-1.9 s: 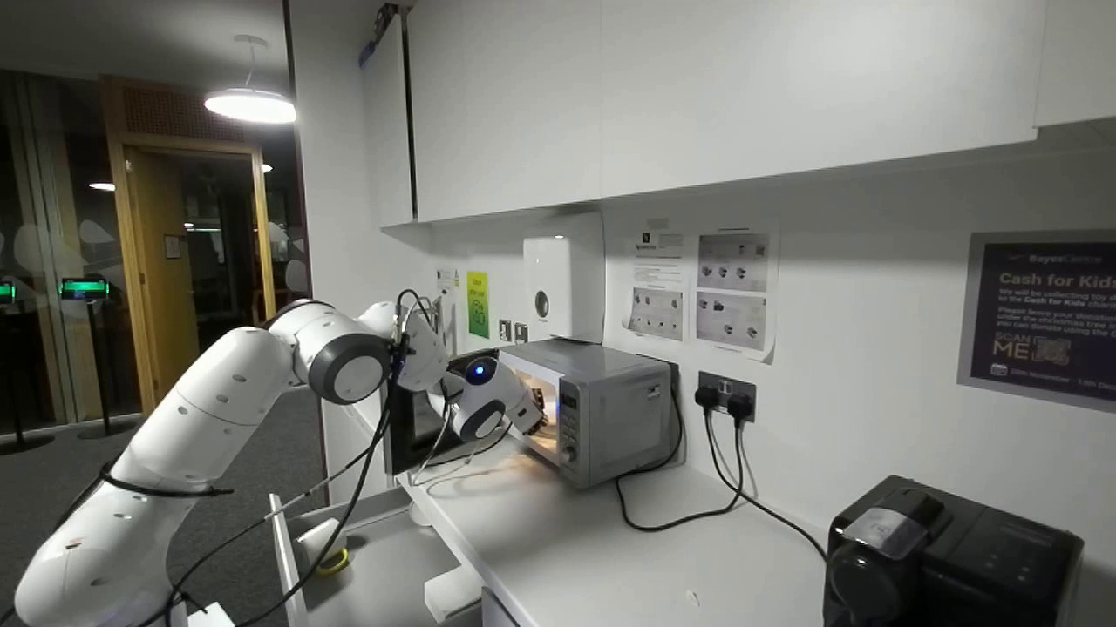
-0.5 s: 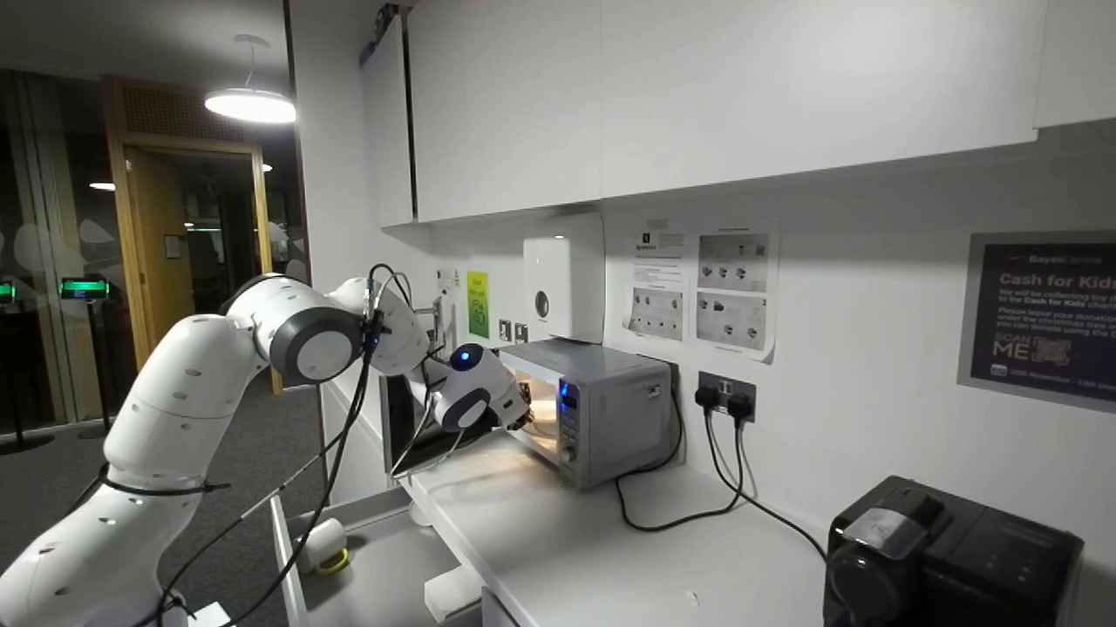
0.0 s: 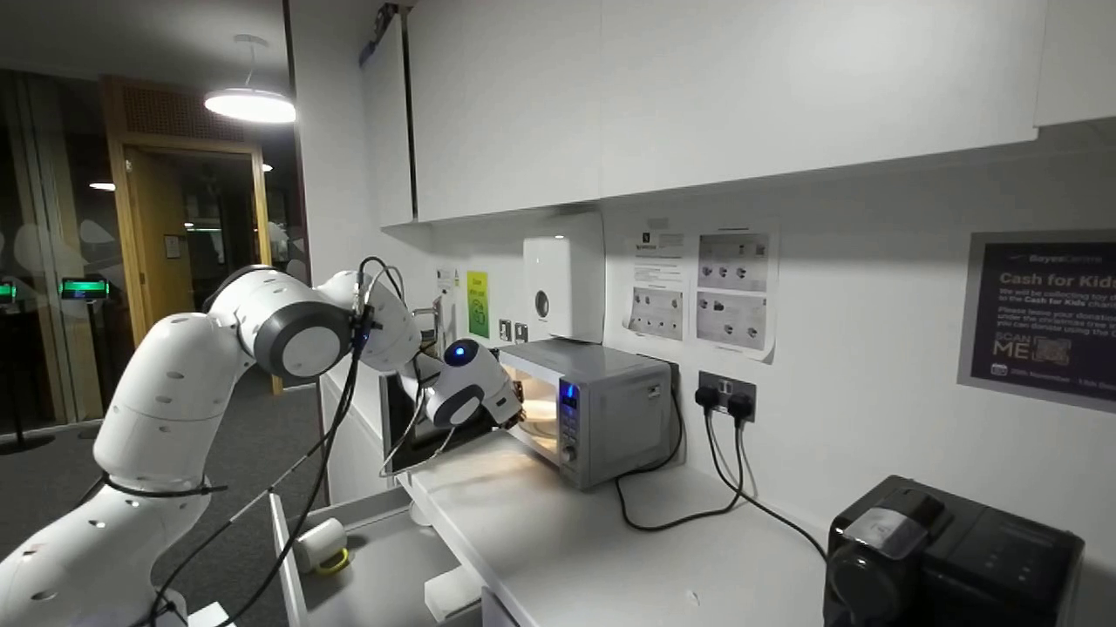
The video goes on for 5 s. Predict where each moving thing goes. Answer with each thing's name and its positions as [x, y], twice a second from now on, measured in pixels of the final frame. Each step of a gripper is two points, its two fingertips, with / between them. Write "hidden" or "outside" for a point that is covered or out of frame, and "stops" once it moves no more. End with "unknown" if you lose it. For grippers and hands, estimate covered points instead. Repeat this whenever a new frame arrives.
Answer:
translucent plastic plate: [541, 411] [533, 413] [527, 411] [519, 414] [506, 423] [498, 439] [493, 446] [500, 445] [506, 444] [507, 446] [511, 453]
gripper: [524, 418]/[524, 417] [513, 418]/[513, 417] [509, 417]/[509, 416] [506, 420]/[506, 418] [502, 426]/[502, 425] [500, 439]/[500, 438] [495, 444]/[495, 443] [507, 441]/[507, 440] [511, 441]/[511, 439] [511, 441]/[511, 439] [515, 450]/[515, 449]

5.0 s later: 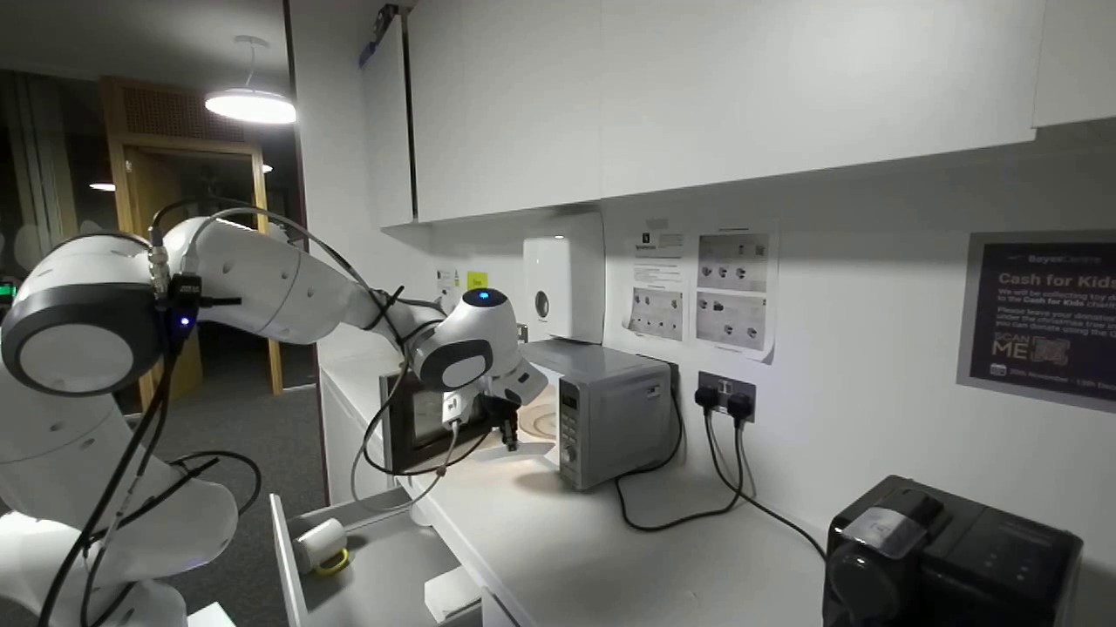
translucent plastic plate: [511, 453] [515, 462] [518, 456] [521, 450] [528, 442] [528, 443] [525, 451] [515, 464] [516, 465] [518, 470] [516, 484]
gripper: [515, 450]/[515, 449] [519, 462]/[518, 461] [524, 473]/[523, 471] [522, 464]/[522, 463] [543, 450]/[543, 448] [544, 450]/[544, 448] [546, 461]/[546, 459] [532, 478]/[532, 476] [532, 479]/[532, 477] [538, 484]/[538, 483] [540, 497]/[540, 495]

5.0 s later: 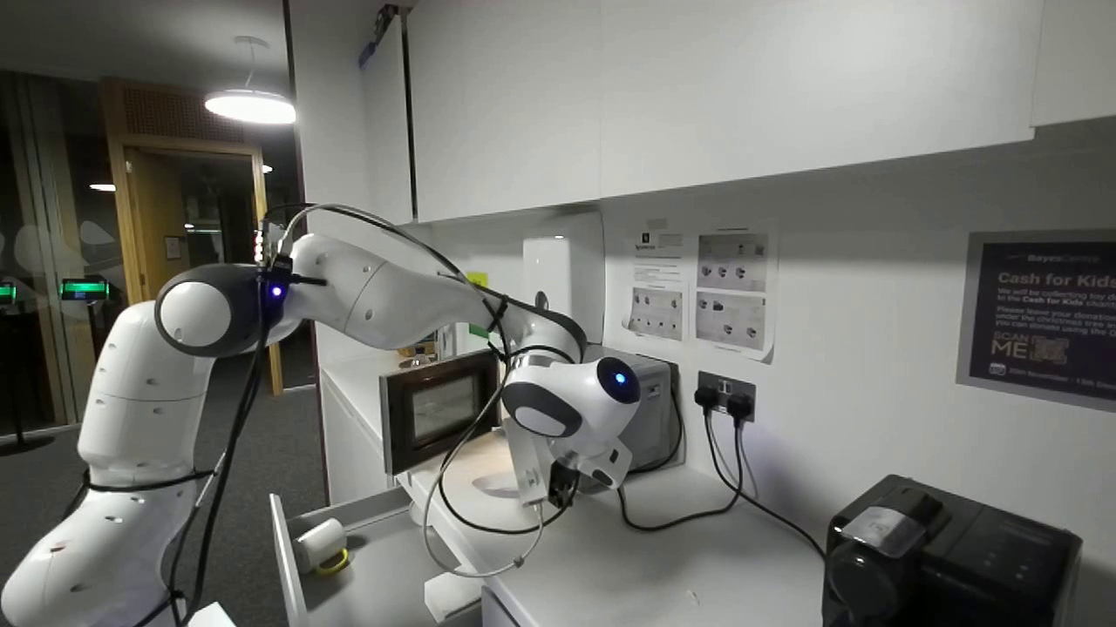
translucent plastic plate: [516, 484] [516, 479] [516, 481] [518, 487] [521, 492] [526, 500] [532, 509] [540, 517] stops
gripper: [540, 497]/[540, 495] [538, 492]/[538, 490] [539, 495]/[539, 493] [538, 503]/[537, 501] [540, 508]/[539, 507] [549, 508]/[548, 506] [560, 530]/[560, 528] [568, 538]/[567, 536] stops

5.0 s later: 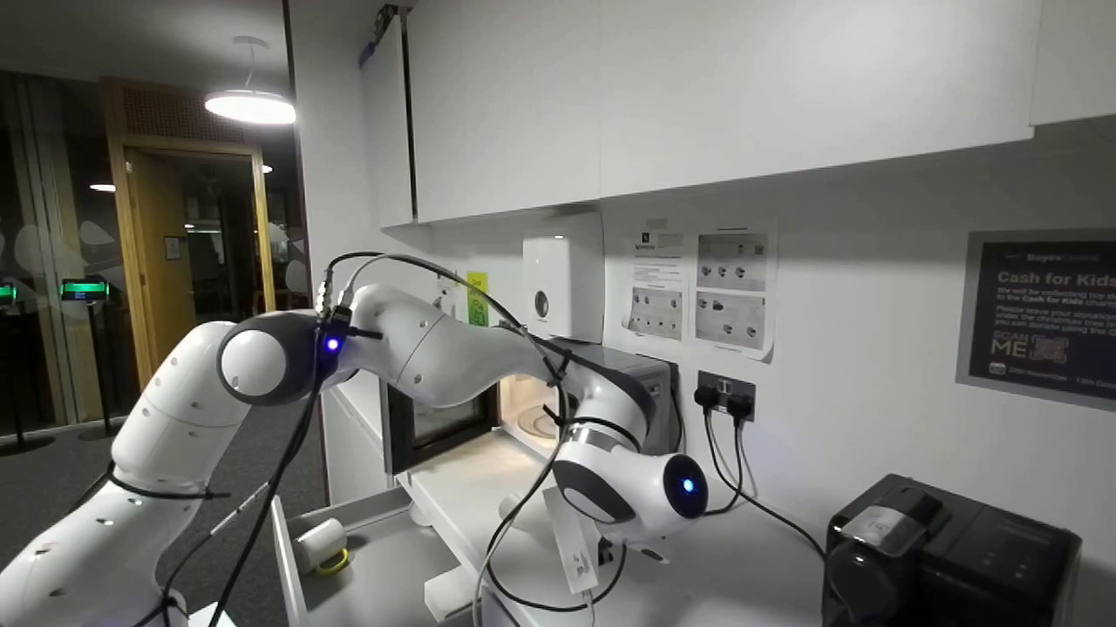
gripper: [572, 534]/[571, 532] [574, 548]/[574, 546] [576, 556]/[576, 554] [579, 558]/[578, 556] [587, 570]/[577, 539] [600, 577]/[580, 524] [607, 563]/[584, 511] [612, 520]/[590, 472] [605, 482]/[583, 439] [563, 459]/[542, 419] [519, 450]/[499, 412]

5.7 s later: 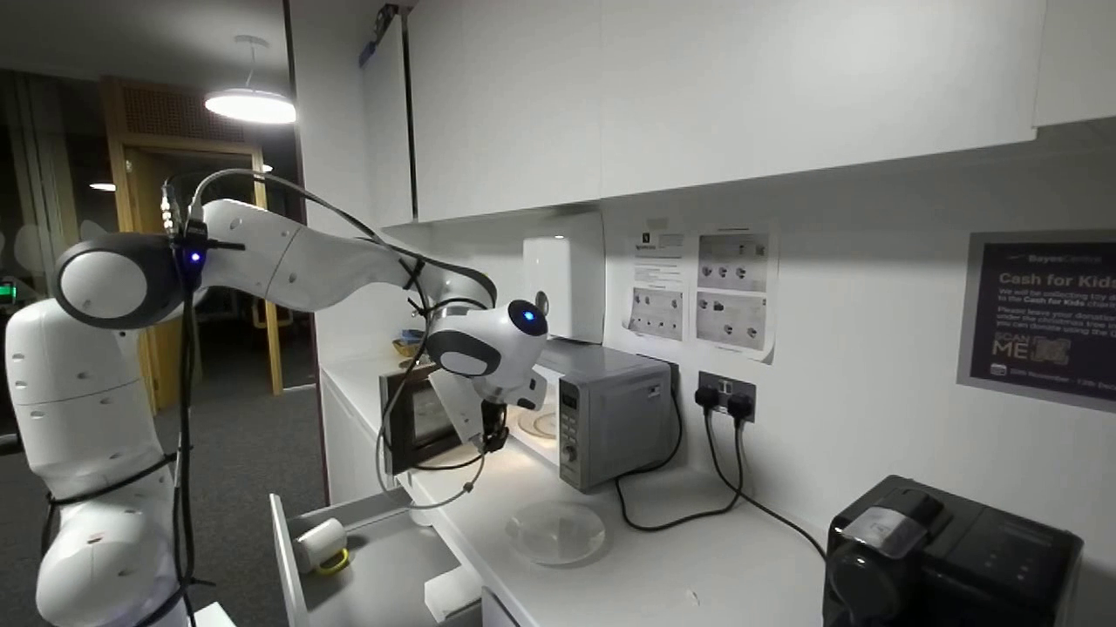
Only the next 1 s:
gripper: [484, 452]/[464, 416] [459, 444]/[439, 409] [439, 436]/[417, 402]

